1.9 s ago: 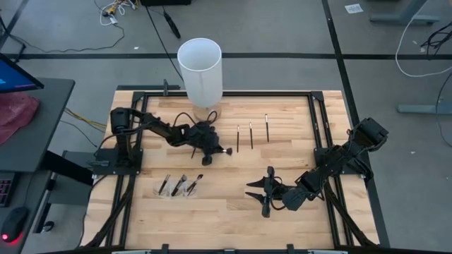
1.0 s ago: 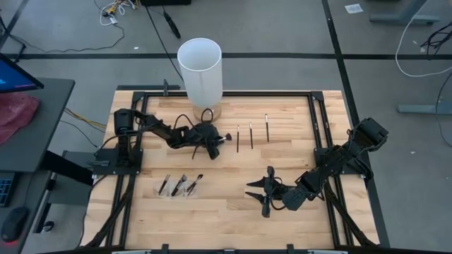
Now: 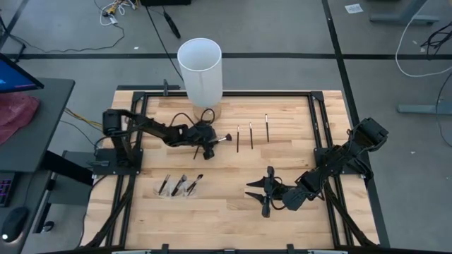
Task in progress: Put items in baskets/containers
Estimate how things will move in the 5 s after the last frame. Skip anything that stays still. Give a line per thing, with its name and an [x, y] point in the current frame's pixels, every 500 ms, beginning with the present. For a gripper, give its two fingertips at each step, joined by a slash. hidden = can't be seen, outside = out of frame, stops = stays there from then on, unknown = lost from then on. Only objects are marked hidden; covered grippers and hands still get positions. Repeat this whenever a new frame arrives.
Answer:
robot's left gripper: [215, 137]/[217, 143] [217, 138]/[218, 144] [215, 141]/[216, 142] [218, 143]/[218, 144] [221, 146]/[221, 146] [221, 146]/[222, 151] [222, 148]/[221, 152] [222, 148]/[222, 150] [223, 149]/[223, 150] [227, 149]/[227, 149] [224, 144]/[225, 145]

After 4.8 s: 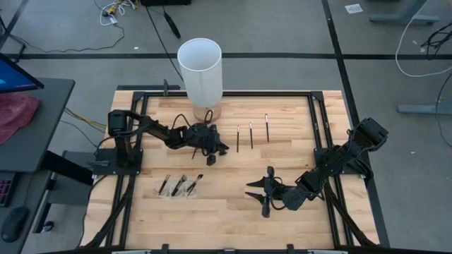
large fluffy makeup brush: [215, 146] [215, 146] [215, 146] [221, 147] [226, 149] [227, 152] stops
short thin makeup brush: [238, 139] [238, 139] [238, 139] [239, 139] [243, 139] [247, 139] stops
robot's left gripper: [229, 148]/[229, 148] [221, 142]/[221, 147] [222, 142]/[219, 148] [222, 144]/[222, 145] [228, 150]/[228, 150] [230, 148]/[231, 150] [226, 146]/[226, 152] [225, 148]/[224, 155] [226, 148]/[226, 156] [228, 151]/[227, 157] [228, 156]/[228, 157]

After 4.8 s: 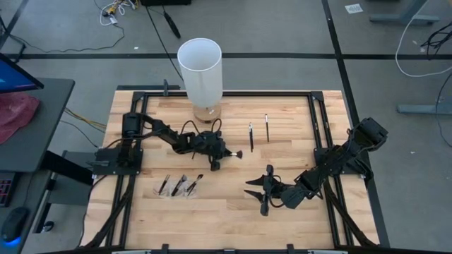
large fluffy makeup brush: [228, 153] [228, 153] [227, 154] [234, 156] [238, 160] [239, 166] [240, 170] stops
robot's left gripper: [227, 155]/[227, 156] [229, 156]/[229, 157] [231, 155]/[231, 155] [240, 151]/[240, 152] [240, 162]/[240, 163] [243, 166]/[243, 168] [243, 168]/[243, 169] [243, 170]/[242, 171] stops
robot's right gripper: [244, 190]/[246, 183] [248, 198]/[249, 190] [248, 198]/[249, 190] [246, 192]/[248, 185] [233, 171]/[236, 165] [229, 170]/[232, 163] [230, 168]/[230, 167] [230, 169]/[232, 165] [232, 168]/[232, 168] [244, 174]/[246, 170] [238, 175]/[243, 165]

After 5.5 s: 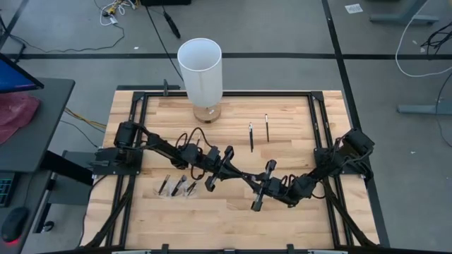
large fluffy makeup brush: [243, 174] [253, 171] [252, 174] [250, 173] [250, 172] [250, 175] [249, 177] [248, 179] stops
robot's left gripper: [242, 173]/[242, 175] [247, 170]/[243, 180] [254, 174]/[252, 184] [250, 174]/[249, 183] [244, 169]/[243, 178] [238, 178]/[236, 186] [237, 169]/[236, 178] [243, 175]/[242, 184] [245, 177]/[243, 185] [245, 178]/[245, 182] [246, 179]/[246, 181]
robot's right gripper: [241, 176]/[241, 175] [254, 171]/[255, 170] [248, 170]/[248, 170] [246, 172]/[247, 171] [247, 172]/[247, 171] [247, 174]/[248, 174] [247, 180]/[247, 180] [245, 179]/[245, 178] stops

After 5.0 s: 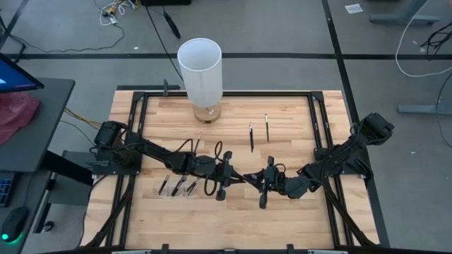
large fluffy makeup brush: [246, 179] [221, 180] [196, 182] [192, 183] stops
robot's left gripper: [246, 179]/[246, 181] [225, 185]/[225, 187] [198, 180]/[198, 182] [198, 186]/[198, 188] [198, 186]/[198, 188] [198, 188]/[198, 190] [198, 189]/[199, 194] [197, 186]/[197, 191] [201, 177]/[202, 183] [216, 148]/[217, 151] [201, 134]/[206, 140]
robot's right gripper: [243, 178]/[244, 176] [255, 186]/[256, 178] [252, 184]/[254, 176] [251, 182]/[253, 175] [251, 182]/[253, 175] [251, 182]/[253, 175] [251, 182]/[253, 175] [251, 182]/[253, 175] [251, 182]/[253, 175] [255, 175]/[258, 169] [256, 175]/[259, 169]

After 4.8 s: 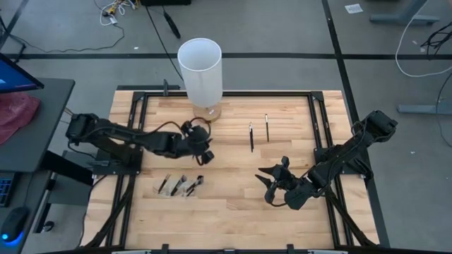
slim light-tipped makeup brush: [196, 146] [196, 146] [196, 146] [197, 146] [198, 149] [203, 153] [212, 157] [220, 161] [220, 163] [225, 164] [232, 165]
robot's left gripper: [210, 136]/[213, 140] [194, 134]/[202, 140] [196, 137]/[203, 143] [197, 142]/[198, 143] [200, 146]/[201, 146] [208, 149]/[208, 149] [221, 151]/[221, 151] [228, 160]/[228, 160] [228, 160]/[228, 161] [228, 157]/[228, 163] [235, 154]/[235, 165]
robot's right gripper: [256, 175]/[259, 169] [256, 174]/[259, 169] [255, 173]/[258, 167] [255, 173]/[258, 167] [255, 176]/[258, 170] [255, 176]/[258, 170] [248, 174]/[251, 168] [228, 166]/[230, 160] [228, 164]/[229, 161] [231, 162]/[231, 162] [240, 161]/[240, 161]

